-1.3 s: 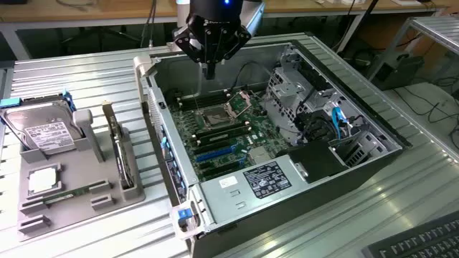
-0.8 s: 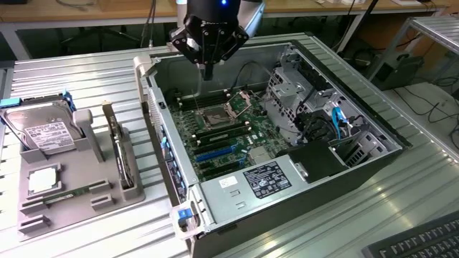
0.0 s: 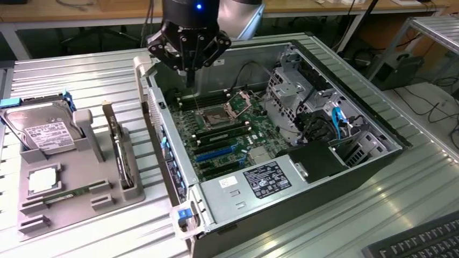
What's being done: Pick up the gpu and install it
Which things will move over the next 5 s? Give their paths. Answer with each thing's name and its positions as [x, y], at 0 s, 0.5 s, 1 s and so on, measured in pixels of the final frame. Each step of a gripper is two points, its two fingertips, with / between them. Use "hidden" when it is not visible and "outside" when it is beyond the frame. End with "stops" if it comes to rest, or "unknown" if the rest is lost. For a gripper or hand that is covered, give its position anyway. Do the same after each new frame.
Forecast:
gripper: [189, 85]/[189, 85] [175, 89]/[175, 89] [153, 97]/[153, 97] [134, 104]/[133, 104] [124, 109]/[124, 110] [119, 114]/[119, 114] [114, 117]/[114, 117] [114, 117]/[114, 117] [114, 117]/[114, 117] [121, 117]/[108, 119] [122, 121]/[105, 124]

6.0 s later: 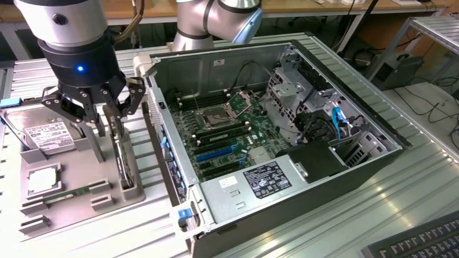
gripper: [122, 131]/[105, 134] [121, 135]/[105, 138] [121, 139]/[105, 142] [121, 143]/[105, 146] [121, 146]/[106, 149] [123, 148]/[107, 151] [124, 150]/[108, 153] [124, 152]/[109, 155] [126, 152]/[111, 155] [127, 153]/[112, 156] [127, 155]/[113, 158]

